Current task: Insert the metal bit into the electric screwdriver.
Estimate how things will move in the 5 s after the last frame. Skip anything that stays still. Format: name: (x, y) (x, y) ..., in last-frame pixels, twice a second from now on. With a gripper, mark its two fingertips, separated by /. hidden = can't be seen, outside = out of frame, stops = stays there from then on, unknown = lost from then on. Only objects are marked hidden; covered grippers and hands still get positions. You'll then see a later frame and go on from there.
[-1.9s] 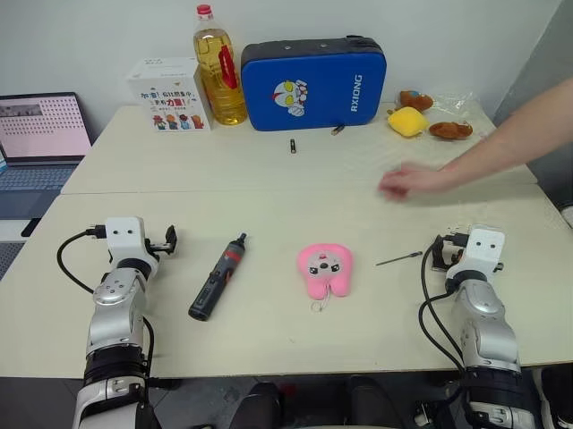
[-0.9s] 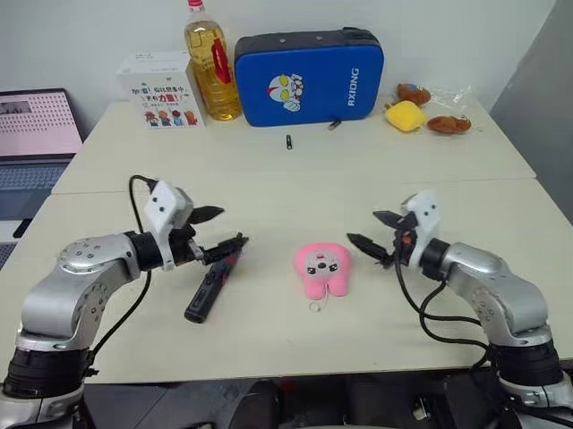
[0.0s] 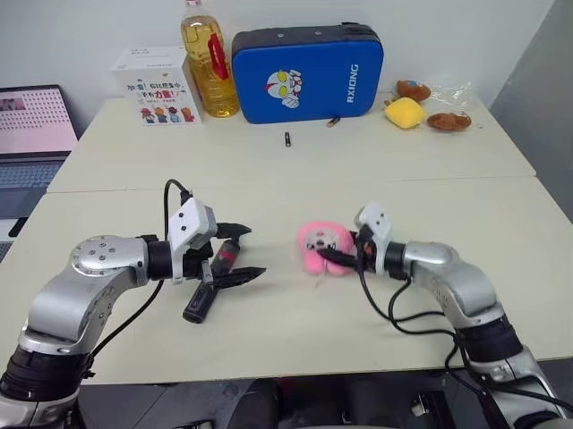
pink plush toy: (325, 247) (358, 215) (391, 183) (401, 170) (404, 171) (406, 172) (409, 173) (409, 173) (409, 172) (406, 172) (404, 172)
black electric screwdriver: (213, 280) (209, 282) (206, 283) (204, 284) (207, 281) (211, 277) (214, 276) (210, 275) (271, 179) (286, 213) (282, 232)
left gripper: (267, 269)/(252, 231) (271, 256)/(254, 218) (274, 242)/(256, 205) (263, 242)/(243, 207) (248, 256)/(220, 232) (238, 264)/(205, 248) (244, 253)/(220, 241) (238, 258)/(222, 245) (294, 162)/(275, 147) (305, 199)/(287, 186) (298, 223)/(280, 209)
right gripper: (317, 251)/(334, 232) (353, 211)/(373, 202) (389, 171)/(412, 172) (381, 168)/(414, 163) (344, 223)/(362, 196) (312, 269)/(319, 225) (313, 271)/(320, 225) (314, 265)/(321, 222) (326, 215)/(345, 178) (338, 201)/(365, 173) (343, 201)/(371, 175)

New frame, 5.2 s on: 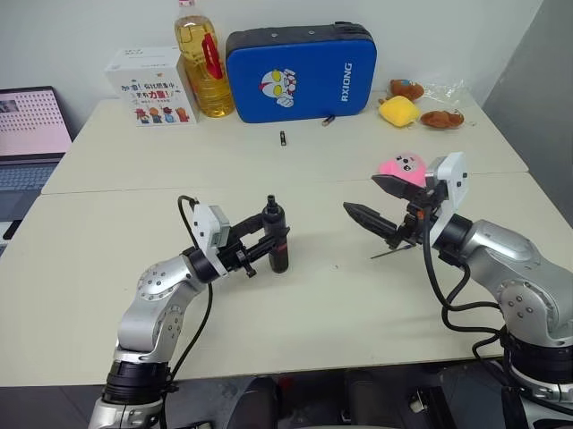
black electric screwdriver: (276, 235) (284, 229) (318, 214) (315, 229) (314, 230) (319, 228) (319, 227) (319, 227) (318, 224) (311, 214) (304, 205)
thin metal bit: (394, 252) (394, 252) (394, 252) (396, 252) (396, 251) (400, 242) (403, 207) (398, 157) (402, 138) (402, 127) (403, 116)
left gripper: (290, 229)/(271, 214) (299, 223)/(280, 208) (333, 209)/(315, 192) (327, 227)/(309, 209) (326, 229)/(307, 210) (334, 225)/(316, 207) (332, 224)/(314, 206) (333, 224)/(315, 206) (332, 222)/(315, 204) (325, 213)/(311, 194) (318, 204)/(307, 185)
right gripper: (343, 204)/(371, 177) (354, 218)/(377, 189) (386, 260)/(387, 222) (388, 271)/(380, 239) (391, 254)/(386, 240) (395, 242)/(396, 239) (401, 206)/(402, 202) (397, 155)/(399, 152) (400, 136)/(404, 134) (401, 125)/(404, 123) (401, 114)/(405, 112)

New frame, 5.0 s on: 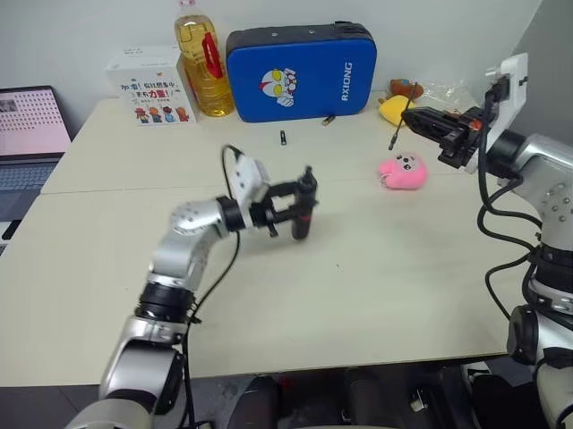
black electric screwdriver: (304, 205) (227, 241) (237, 255) (236, 254) (236, 254) (279, 214) (313, 191) (308, 226) (293, 230) (315, 221) (338, 213)
thin metal bit: (403, 116) (373, 183) (364, 216) (359, 216) (362, 213) (379, 188) (393, 162) (390, 135) (371, 130) (380, 114) (388, 97)
left gripper: (318, 204)/(307, 185) (245, 253)/(251, 236) (257, 274)/(267, 249) (256, 278)/(274, 243) (259, 282)/(276, 253) (307, 222)/(309, 195) (344, 181)/(333, 158) (334, 212)/(320, 195) (315, 220)/(302, 200) (335, 213)/(321, 192) (354, 206)/(340, 184)
right gripper: (401, 114)/(405, 112) (372, 182)/(374, 179) (362, 214)/(364, 211) (358, 214)/(360, 210) (359, 212)/(362, 208) (376, 188)/(380, 184) (391, 161)/(394, 158) (387, 134)/(391, 132) (369, 129)/(372, 125) (377, 113)/(381, 109) (386, 97)/(389, 93)

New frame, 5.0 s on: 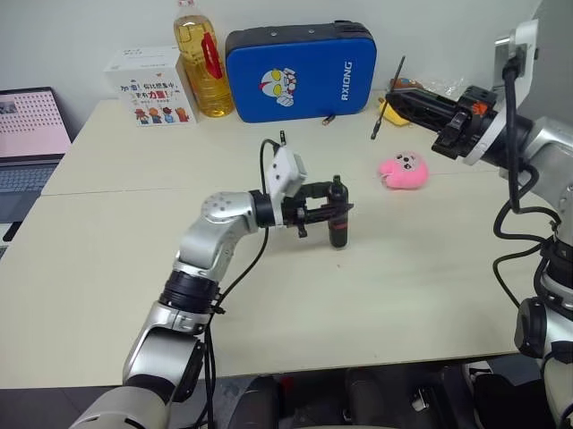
thin metal bit: (388, 97) (382, 111) (380, 125) (378, 138) (374, 138) (375, 141) (376, 140) (373, 143) (371, 146) (371, 148) (371, 152)
left gripper: (354, 206)/(340, 184) (362, 208)/(348, 188) (365, 206)/(351, 186) (369, 204)/(355, 185) stops
right gripper: (386, 97)/(389, 93) (380, 111)/(384, 107) (378, 123)/(381, 120) (375, 136)/(379, 132) (372, 135)/(376, 133) (372, 140)/(376, 137) (372, 139)/(377, 136) (368, 144)/(373, 141) (365, 151)/(370, 147) (364, 159)/(368, 156) (363, 166)/(369, 161)

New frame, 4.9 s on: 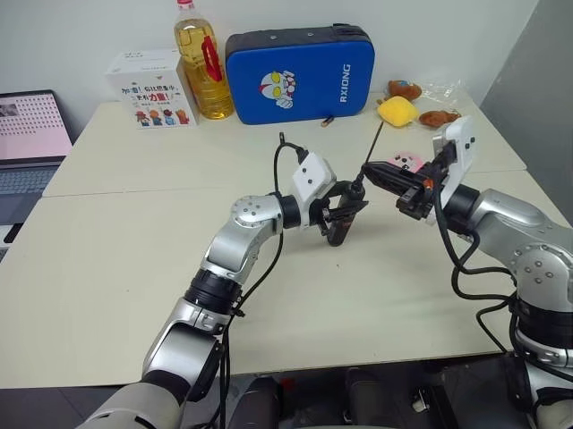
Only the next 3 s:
pink plush toy: (404, 172) (404, 172) (397, 170) (397, 170) (383, 170) (383, 170) (391, 170)
black electric screwdriver: (346, 212) (346, 210) (307, 190) (247, 192) (277, 212) (277, 228) (283, 229)
thin metal bit: (371, 152) (371, 150) (312, 144) (235, 146) (338, 194) (340, 223) (345, 230)
left gripper: (369, 202)/(354, 183) (367, 201)/(354, 182) (322, 186)/(312, 166) (254, 195)/(248, 172) (299, 215)/(298, 197) (298, 236)/(299, 218) (277, 240)/(275, 206)
right gripper: (362, 167)/(366, 164) (367, 159)/(381, 147) (393, 192)/(409, 161) (350, 251)/(364, 215) (355, 251)/(376, 217) (358, 248)/(381, 214) (359, 249)/(379, 216)

